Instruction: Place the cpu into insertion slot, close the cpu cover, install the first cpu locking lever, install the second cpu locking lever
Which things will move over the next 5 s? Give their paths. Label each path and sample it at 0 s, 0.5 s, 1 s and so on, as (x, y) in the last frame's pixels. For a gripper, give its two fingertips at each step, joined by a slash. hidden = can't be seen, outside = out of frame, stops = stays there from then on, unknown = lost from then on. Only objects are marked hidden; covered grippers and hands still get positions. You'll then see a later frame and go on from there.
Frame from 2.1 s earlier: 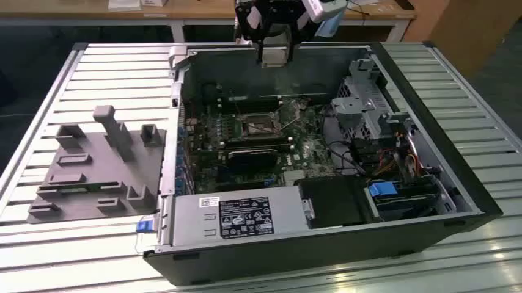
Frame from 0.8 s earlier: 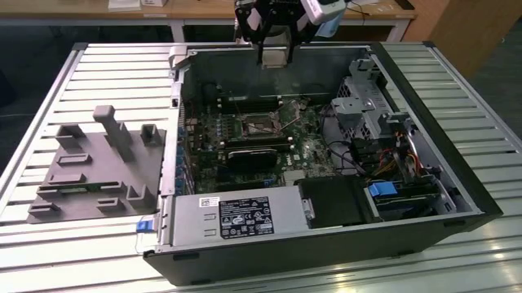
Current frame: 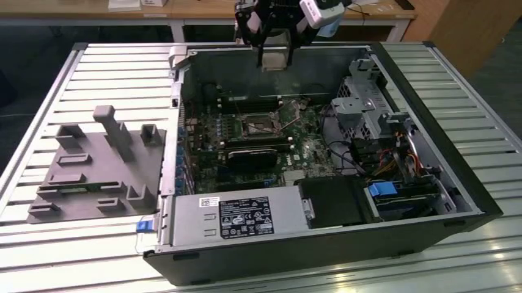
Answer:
silver square CPU: (273, 61) (273, 64) (273, 67) (273, 70) (272, 72) (272, 75) (272, 78) (271, 80) (271, 83) (270, 85) (269, 87)
gripper: (285, 69)/(262, 69) (285, 72)/(261, 72) (284, 74)/(261, 74) (284, 77)/(261, 77) (284, 79)/(261, 79) (283, 82)/(261, 82) (283, 85)/(260, 85) (282, 87)/(260, 87) (281, 89)/(259, 89) (281, 91)/(259, 91) (280, 94)/(258, 93)

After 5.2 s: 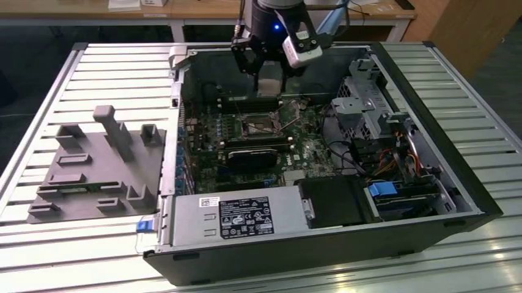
silver square CPU: (269, 88) (269, 89) (269, 91) (268, 94) (268, 96) (268, 98) (268, 100) (268, 102) stops
gripper: (280, 94)/(258, 93) (281, 96)/(259, 94) (281, 99)/(260, 95) (281, 101)/(261, 96) (281, 104)/(261, 98) (281, 107)/(262, 99) (281, 110)/(263, 101) (280, 113)/(264, 103) stops

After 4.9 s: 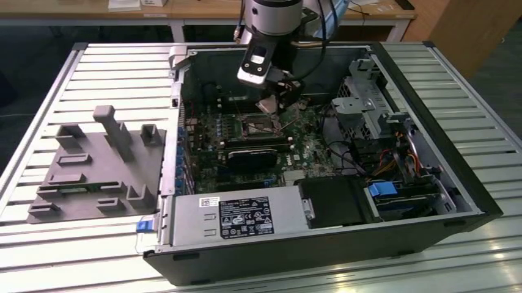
gripper: (279, 116)/(267, 104) (279, 117)/(268, 104) (278, 119)/(269, 105) (278, 120)/(270, 105) (277, 121)/(271, 106) (275, 122)/(270, 107) (273, 121)/(268, 106) (272, 122)/(268, 107) (271, 124)/(267, 109) stops

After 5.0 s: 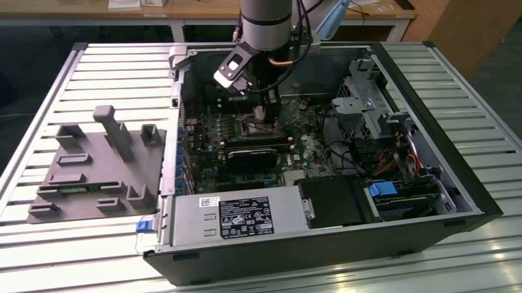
silver square CPU: (263, 112) (263, 113) (262, 114) (262, 116) (261, 117) (261, 118) (260, 119) stops
gripper: (269, 126)/(266, 111) (267, 126)/(264, 111) (266, 127)/(263, 112) (266, 128)/(263, 113) (265, 129)/(262, 114) (265, 130)/(262, 115) (264, 131)/(261, 116) (264, 132)/(261, 118) stops

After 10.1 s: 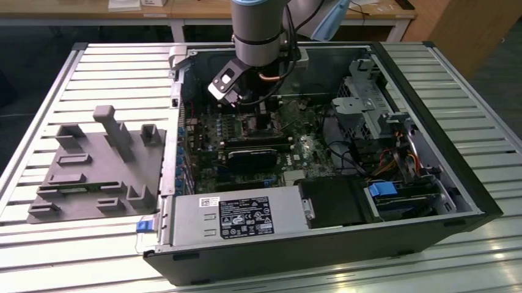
gripper: (262, 132)/(260, 117) (261, 129)/(260, 121) (261, 126)/(261, 124) (261, 125)/(261, 125) (261, 124)/(261, 124) (261, 120)/(261, 120) (262, 114)/(262, 114) (262, 109)/(262, 109) stops

